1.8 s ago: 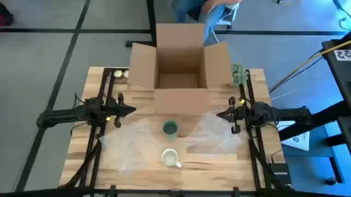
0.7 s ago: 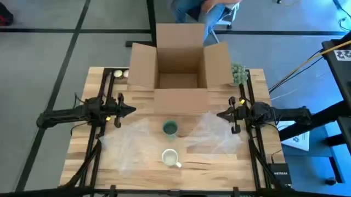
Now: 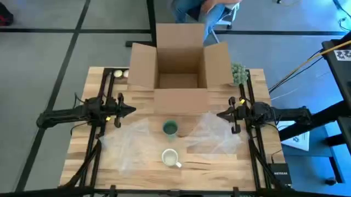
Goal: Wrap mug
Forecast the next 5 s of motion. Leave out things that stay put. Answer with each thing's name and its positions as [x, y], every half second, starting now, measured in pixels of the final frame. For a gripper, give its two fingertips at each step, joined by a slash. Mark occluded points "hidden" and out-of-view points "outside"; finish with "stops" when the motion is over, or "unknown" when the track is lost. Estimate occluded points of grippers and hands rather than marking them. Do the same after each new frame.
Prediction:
bubble wrap sheet: [213, 136] [213, 136] [213, 136] [215, 132] [216, 128] [214, 135] [212, 145] [213, 143] [213, 142] [213, 142] [214, 139]
right gripper: [217, 114]/[217, 115] [218, 117]/[218, 118] [219, 119]/[220, 120] [218, 113]/[219, 115] [220, 113]/[221, 114] [222, 128]/[223, 129] [222, 142]/[223, 144] [220, 129]/[222, 135] [218, 117]/[220, 126] [216, 118]/[217, 122] [217, 115]/[218, 117]

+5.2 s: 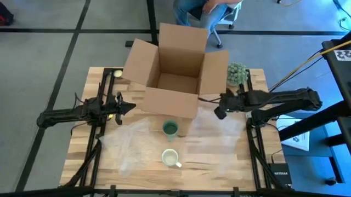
bubble wrap sheet: [215, 137] [215, 134] [215, 134] [215, 134] [215, 134] [215, 138] [215, 144] [214, 147] stops
right gripper: [218, 112]/[219, 113] [222, 104]/[223, 106] [220, 102]/[222, 108] [222, 112]/[225, 120] [214, 144]/[219, 151] [213, 171]/[216, 173] [215, 166]/[217, 168] [215, 160]/[217, 162] [215, 155]/[216, 157] [214, 135]/[215, 136] [209, 117]/[210, 118]

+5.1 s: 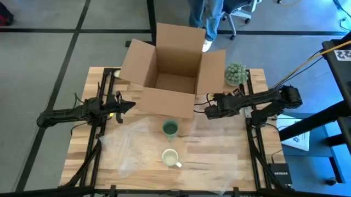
white mug: [171, 158] [171, 158] [171, 158] hidden [174, 157] hidden hidden [220, 136] [219, 136] [219, 131] [219, 131]
right gripper: [208, 113]/[209, 115] [210, 121]/[211, 123] [194, 154]/[198, 160] [172, 157]/[176, 165] [173, 161]/[174, 164] [192, 163]/[194, 165] [210, 155]/[212, 156] [217, 140]/[219, 141] [215, 138]/[218, 142] [215, 136]/[220, 142] [215, 133]/[220, 140]

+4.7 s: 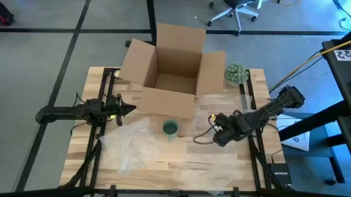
right gripper: [216, 135]/[220, 141] [215, 132]/[219, 139] [214, 130]/[218, 137] [212, 127]/[216, 135] [211, 148]/[217, 156] [210, 168]/[218, 176] [208, 185]/[218, 192] [201, 184]/[211, 191] [208, 186]/[214, 191] [209, 187]/[212, 190] [210, 188]/[211, 189]

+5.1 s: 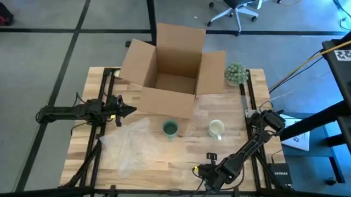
bubble wrap sheet: [210, 143] [212, 141] [213, 136] [213, 130] [213, 125] stops
left gripper: [137, 108]/[137, 109] [137, 108]/[137, 109] [137, 109]/[137, 110] [137, 111]/[137, 112] [138, 112]/[138, 113] [141, 112]/[141, 113] [146, 116]/[146, 117] stops
right gripper: [211, 188]/[212, 189] [214, 182]/[216, 183] [216, 172]/[218, 174] [217, 158]/[219, 159] [219, 145]/[221, 147] [225, 140]/[227, 141] [222, 140]/[227, 144] [215, 139]/[221, 145] [213, 136]/[218, 144] [222, 135]/[227, 142] [222, 144]/[227, 150]

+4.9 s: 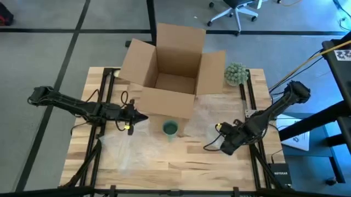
right gripper: [223, 145]/[229, 150] [218, 142]/[222, 146] [213, 140]/[215, 141] [211, 139]/[213, 141] [212, 138]/[213, 140] [211, 138]/[212, 140] [212, 138]/[213, 139] [207, 131]/[209, 132] [209, 138]/[211, 140] [210, 141]/[211, 142] [210, 141]/[212, 143]

